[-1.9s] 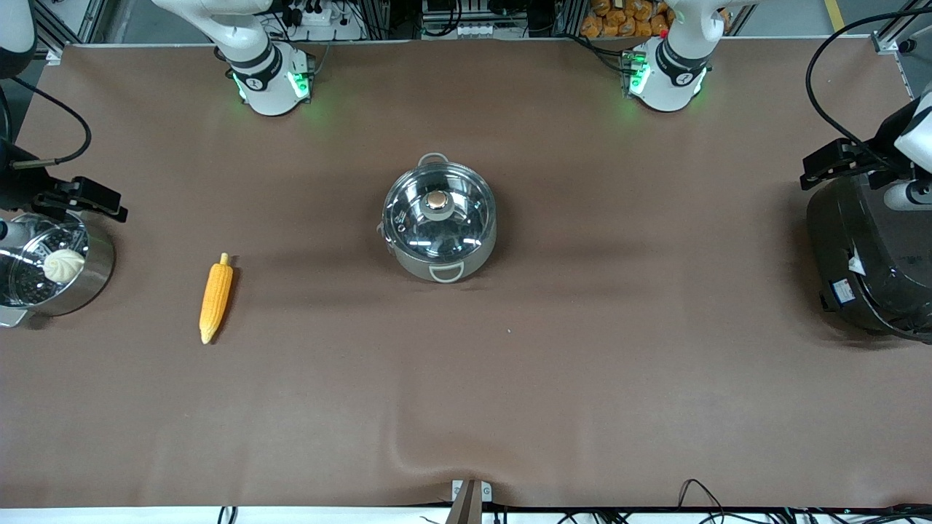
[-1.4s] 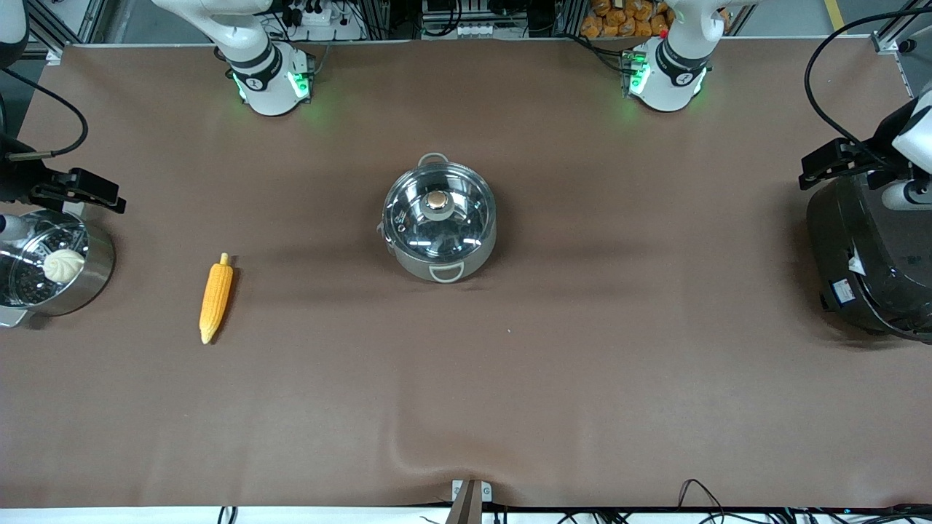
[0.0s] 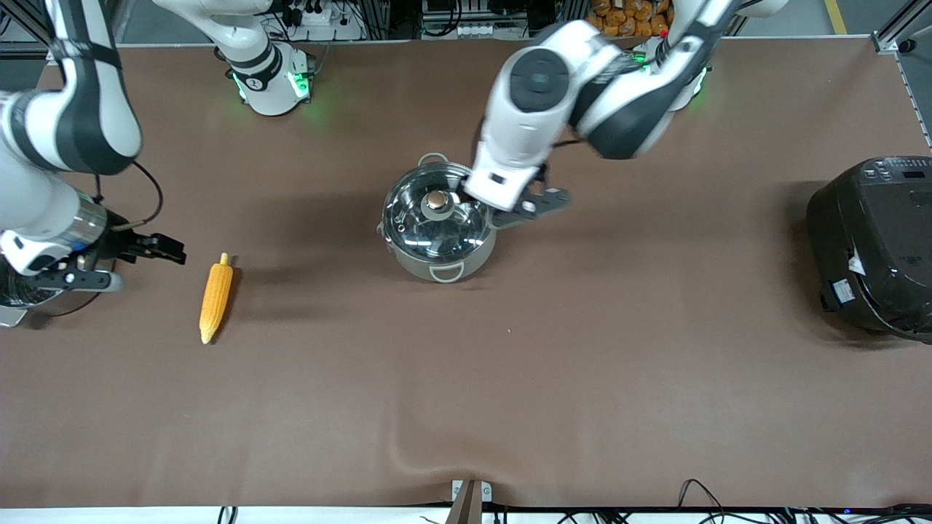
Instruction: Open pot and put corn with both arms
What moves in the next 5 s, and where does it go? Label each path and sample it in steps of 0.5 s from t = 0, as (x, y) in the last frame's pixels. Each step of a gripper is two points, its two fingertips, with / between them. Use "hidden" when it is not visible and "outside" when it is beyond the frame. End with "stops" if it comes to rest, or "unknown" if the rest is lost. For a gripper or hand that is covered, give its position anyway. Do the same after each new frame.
yellow corn cob: (216, 298) (216, 298) (216, 298) (216, 298) (215, 299) (214, 299) (224, 294) (277, 271) (351, 241) (410, 231) (428, 225)
glass pot lid with knob: (438, 210) (438, 210) (438, 210) (438, 210) (450, 212) (505, 224) (589, 242) (688, 268) (701, 275) (689, 268) (684, 265)
robot's left gripper: (472, 202)/(517, 188) (431, 206)/(470, 190) (425, 206)/(461, 192) (426, 209)/(455, 197) (426, 208)/(446, 200) (440, 208)/(462, 199) (578, 241)/(603, 232) (703, 274)/(727, 269) (698, 275)/(718, 271) (684, 265)/(704, 261) (678, 265)/(711, 260)
robot's right gripper: (136, 258)/(182, 259) (162, 273)/(203, 273) (184, 280)/(221, 280) (193, 285)/(229, 286) (202, 286)/(235, 286) (215, 286)/(230, 288) (216, 284)/(230, 286) (282, 251)/(299, 255) (352, 226)/(369, 230) (415, 215)/(431, 219) (428, 211)/(444, 215)

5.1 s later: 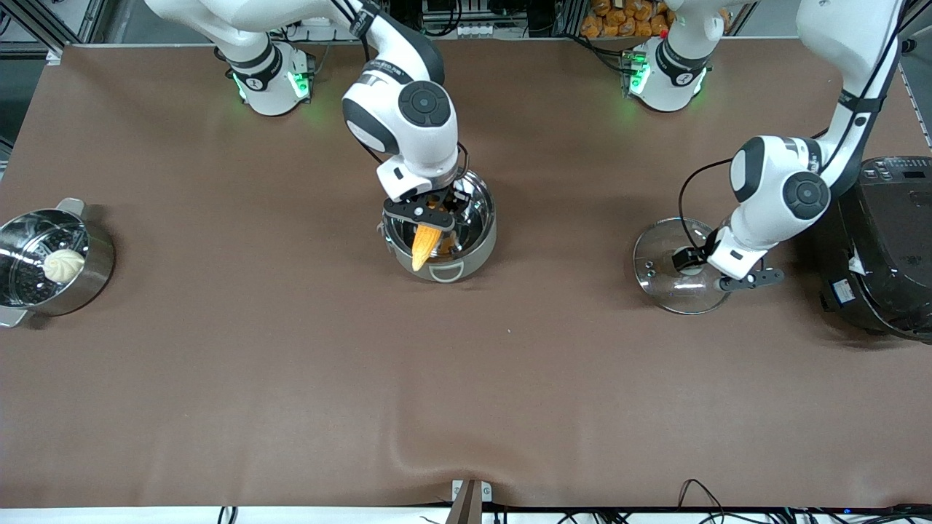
robot's left gripper: (679, 268)/(715, 262) (700, 274)/(743, 268) (715, 276)/(760, 268) (715, 275)/(761, 268) (715, 274)/(760, 266) (716, 274)/(762, 266) (726, 273)/(773, 266) (728, 273)/(774, 266) (731, 276)/(778, 268) (736, 276)/(784, 268) (751, 271)/(800, 262)
robot's right gripper: (429, 209)/(445, 213) (437, 195)/(453, 199) (435, 193)/(458, 199) (425, 193)/(464, 203) (299, 230)/(346, 240) (148, 248)/(199, 254) (86, 250)/(136, 256) (69, 250)/(119, 254) (56, 247)/(108, 250) (51, 242)/(104, 245) (49, 241)/(102, 243)

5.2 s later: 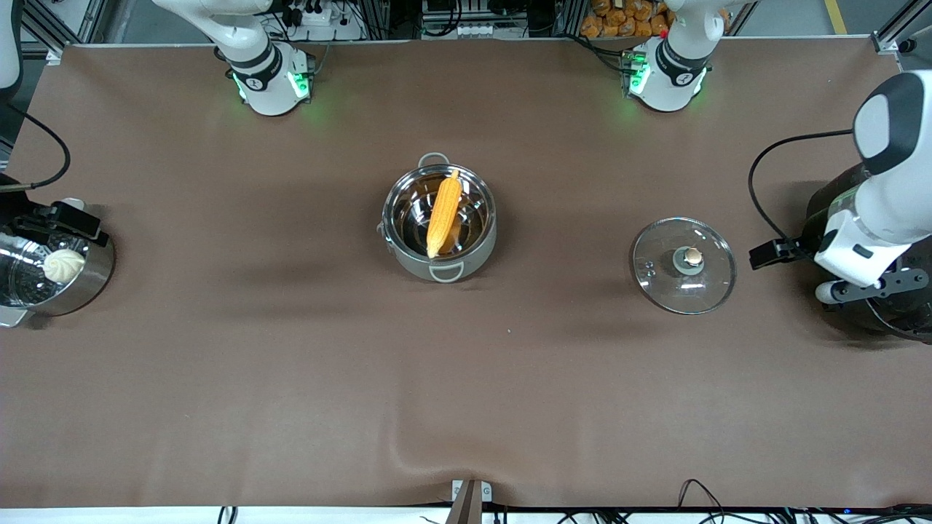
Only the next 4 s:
robot's left gripper: (755, 265)/(805, 256) (774, 243)/(829, 233) (769, 220)/(824, 211) (757, 208)/(814, 200) (761, 199)/(819, 191) (762, 192)/(820, 184) (758, 190)/(816, 183) (765, 177)/(823, 169) (769, 173)/(830, 166)
robot's right gripper: (50, 239)/(104, 241) (75, 237)/(130, 234) (81, 231)/(136, 230) (85, 225)/(140, 224) (90, 216)/(144, 216) (91, 211)/(145, 210) stops

